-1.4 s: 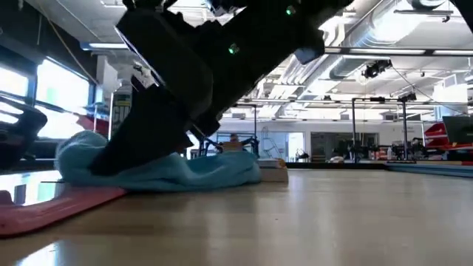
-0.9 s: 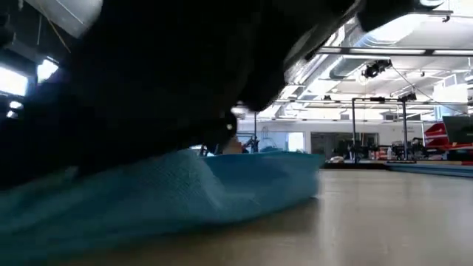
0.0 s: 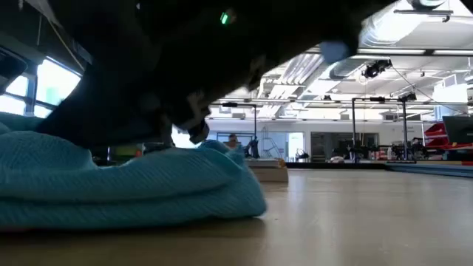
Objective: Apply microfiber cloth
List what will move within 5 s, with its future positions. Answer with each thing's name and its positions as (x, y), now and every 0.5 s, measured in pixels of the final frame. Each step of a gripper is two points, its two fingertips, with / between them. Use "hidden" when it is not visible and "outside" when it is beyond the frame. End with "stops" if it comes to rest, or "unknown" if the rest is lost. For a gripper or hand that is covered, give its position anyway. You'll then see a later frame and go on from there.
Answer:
blue microfiber cloth: (122, 181) (153, 173) (184, 164) (186, 162) (142, 170) (106, 170) (120, 175) (119, 173) (131, 170) (171, 165) (202, 165)
pink smartphone: (50, 202) hidden hidden hidden hidden (74, 186) hidden hidden hidden hidden (133, 179)
left gripper: outside outside outside outside (111, 171)/(103, 171) (111, 174)/(103, 174) (111, 174)/(103, 174) (112, 174)/(104, 174) (114, 174)/(107, 174) (119, 173)/(112, 174) (122, 172)/(114, 174)
right gripper: (31, 149)/(27, 139) (92, 112)/(86, 100) (152, 74)/(145, 62) (176, 78)/(169, 65) (146, 142)/(139, 133) (105, 166)/(100, 160) (100, 151)/(94, 143) (109, 161)/(103, 154) (126, 172)/(120, 165) (155, 168)/(150, 162) (172, 163)/(167, 157)

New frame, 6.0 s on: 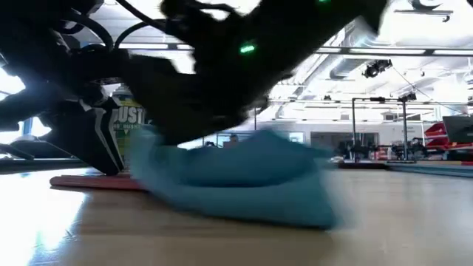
blue microfiber cloth: (235, 180) (159, 185) (171, 184) (184, 183) (196, 182) (334, 192) (385, 178) (421, 165) (435, 170) stops
pink smartphone: (132, 179) (132, 179) (132, 179) (133, 179) (133, 179) (134, 179) (114, 181) (96, 183) (96, 183) (96, 183) (117, 183)
left gripper: (121, 172)/(112, 174) (121, 172)/(112, 174) (122, 172)/(113, 174) (122, 172)/(113, 174) (123, 172)/(114, 174) (124, 171)/(116, 174) (92, 126)/(85, 130) (58, 87)/(52, 91) (76, 112)/(70, 115) (77, 133)/(71, 137) (79, 156)/(65, 162)
right gripper: (167, 149)/(161, 142) (112, 180)/(107, 172) (121, 180)/(116, 172) (130, 180)/(124, 173) (138, 180)/(133, 173) (259, 190)/(252, 183) (343, 172)/(337, 165) (413, 150)/(408, 145) (456, 151)/(447, 147) (337, 127)/(330, 122) (268, 142)/(262, 136)

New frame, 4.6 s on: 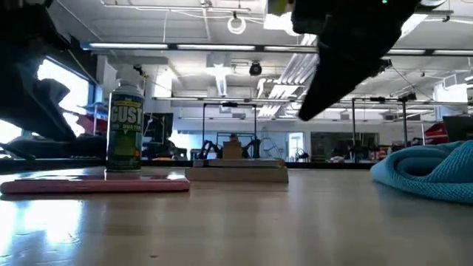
blue microfiber cloth: (436, 171) (436, 171) (436, 171) (436, 171) (444, 170) (451, 168) stops
pink smartphone: (96, 183) (122, 183) (165, 185) (186, 185) stops
left gripper: (75, 137)/(69, 141) (80, 161)/(64, 167) (108, 176)/(86, 183) (163, 158)/(155, 165) (140, 120)/(133, 126) (117, 82)/(111, 87) (119, 76)/(114, 81) (131, 75)/(127, 80) (130, 67)/(127, 72) (119, 57)/(116, 63) (100, 56)/(97, 61)
right gripper: (305, 121)/(299, 116) (259, 147)/(252, 142) (251, 143)/(245, 137) (396, 163)/(389, 160) (386, 148)/(379, 143) (376, 133)/(369, 126) (370, 96)/(366, 90) (374, 54)/(372, 49) (371, 59)/(368, 53) (364, 78)/(361, 72) (364, 78)/(361, 72)

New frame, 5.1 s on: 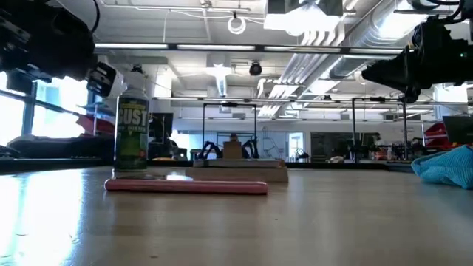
left gripper: (96, 57)/(92, 62) (92, 35)/(89, 40) (97, 41)/(94, 47) (104, 44)/(101, 50) stops
right gripper: (364, 78)/(361, 72) (364, 78)/(361, 72) (364, 78)/(361, 72) (364, 78)/(361, 72) (364, 78)/(361, 72) (364, 77)/(361, 71) (372, 72)/(369, 67) (377, 69)/(375, 64) stops

